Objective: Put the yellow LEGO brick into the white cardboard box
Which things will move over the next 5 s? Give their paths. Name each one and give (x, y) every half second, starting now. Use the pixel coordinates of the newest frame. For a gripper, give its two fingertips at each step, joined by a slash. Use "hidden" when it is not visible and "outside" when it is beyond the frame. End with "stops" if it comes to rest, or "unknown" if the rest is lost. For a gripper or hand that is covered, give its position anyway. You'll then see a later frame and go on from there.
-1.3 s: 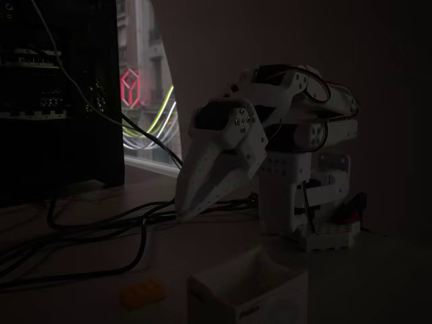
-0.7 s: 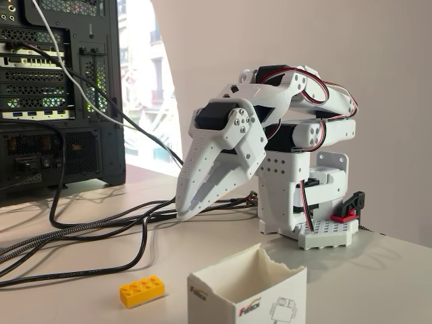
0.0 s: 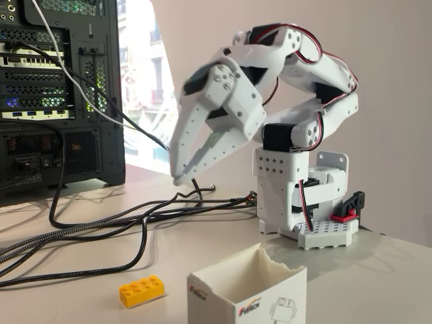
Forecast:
yellow LEGO brick: (142, 292) (142, 292) (142, 292) (142, 292) (142, 292) (142, 292) (152, 293) (155, 246) (219, 217) (257, 230) hidden
gripper: (176, 181)/(176, 181) (149, 213)/(149, 213) (157, 274)/(152, 271) (138, 274)/(120, 256) (141, 291)/(116, 265) (155, 308)/(133, 286) (161, 308)/(153, 300) (163, 251)/(152, 246) (242, 223)/(219, 221) (279, 229)/(252, 227) (263, 221)/(226, 219)

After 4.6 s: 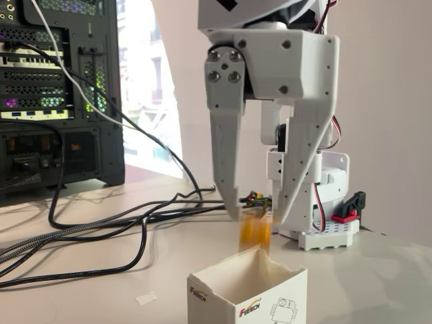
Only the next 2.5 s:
gripper: (275, 229)/(242, 226) (263, 207)/(255, 206) (203, 211)/(198, 210) (198, 238)/(193, 236) (207, 227)/(207, 227) (205, 216)/(205, 216)

